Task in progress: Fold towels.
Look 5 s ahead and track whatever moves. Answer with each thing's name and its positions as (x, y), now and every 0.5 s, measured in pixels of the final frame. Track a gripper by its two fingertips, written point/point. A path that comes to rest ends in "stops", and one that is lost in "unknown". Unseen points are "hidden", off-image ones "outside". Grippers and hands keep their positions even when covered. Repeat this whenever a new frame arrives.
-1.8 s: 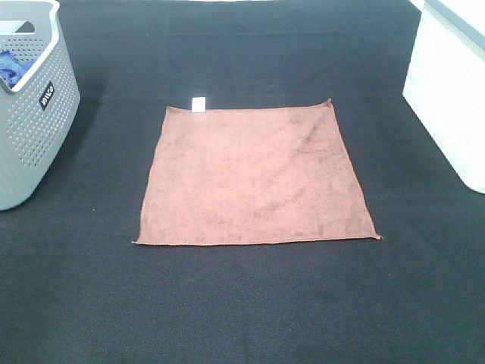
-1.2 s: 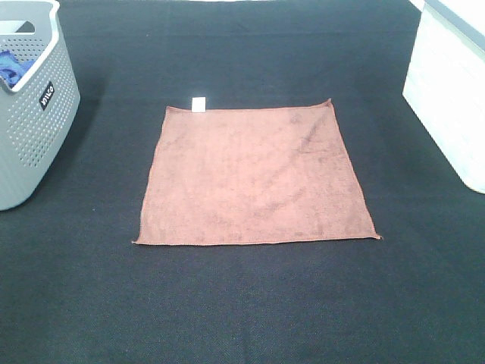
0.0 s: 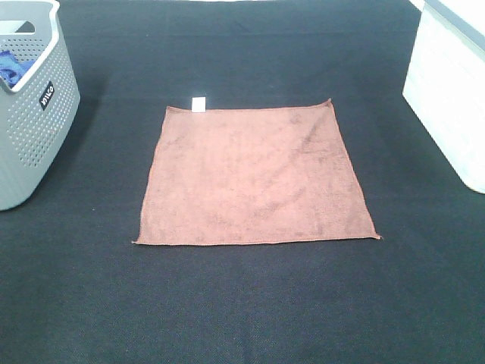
left gripper: outside outside outside outside outside outside outside (108, 190)/(80, 212) (123, 199)/(95, 219) (154, 203)/(126, 222) (178, 209)/(157, 222)
right gripper: outside outside outside outside outside outside outside (385, 161)/(440, 182) (362, 175)/(411, 194) (344, 189)/(386, 206) (334, 201)/(363, 214)

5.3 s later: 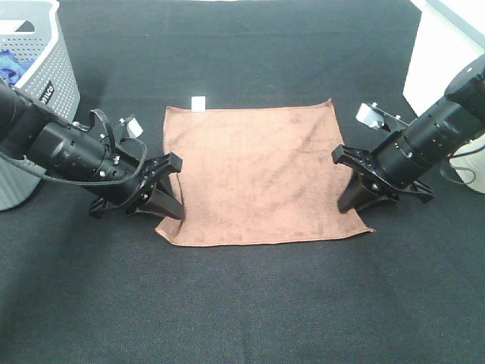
salmon-orange towel: (258, 177) (256, 179) (249, 210) (245, 188) (242, 167) (242, 166) (242, 165) (242, 165) (242, 165) (223, 161) (200, 156)
left gripper: (182, 216)/(177, 218) (166, 218)/(162, 222) (141, 268)/(137, 272) (148, 207)/(144, 211) (154, 149)/(149, 154) (165, 143)/(146, 152) (176, 137)/(142, 150) (163, 149)/(127, 163) (168, 164)/(140, 174) (146, 151)/(130, 158) (120, 134)/(116, 137)
right gripper: (339, 208)/(344, 212) (344, 211)/(348, 214) (357, 245)/(361, 249) (343, 190)/(347, 194) (326, 131)/(332, 136) (318, 133)/(337, 143) (310, 135)/(343, 151) (323, 143)/(363, 158) (327, 147)/(368, 161) stops

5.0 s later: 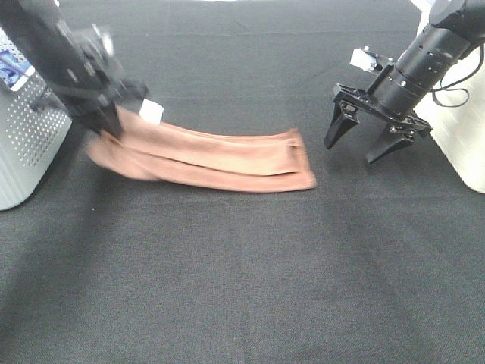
salmon-orange towel: (200, 156) (214, 156) (237, 163) (245, 161) (246, 163) (246, 163) stops
left gripper: (120, 134)/(116, 137) (170, 106)/(166, 110) (244, 132)/(240, 136) (291, 118)/(266, 135) (279, 89)/(248, 108) (219, 76)/(192, 94) (213, 87)/(186, 102) (208, 96)/(180, 109) outside (26, 77)/(14, 89) outside
right gripper: (327, 147)/(369, 162) (327, 147)/(369, 162) (327, 147)/(369, 162) (320, 142)/(360, 158) (280, 123)/(315, 147) (221, 117)/(256, 140) (266, 121)/(300, 141) (309, 115)/(345, 132) (345, 70)/(390, 85) (424, 114)/(466, 132) outside

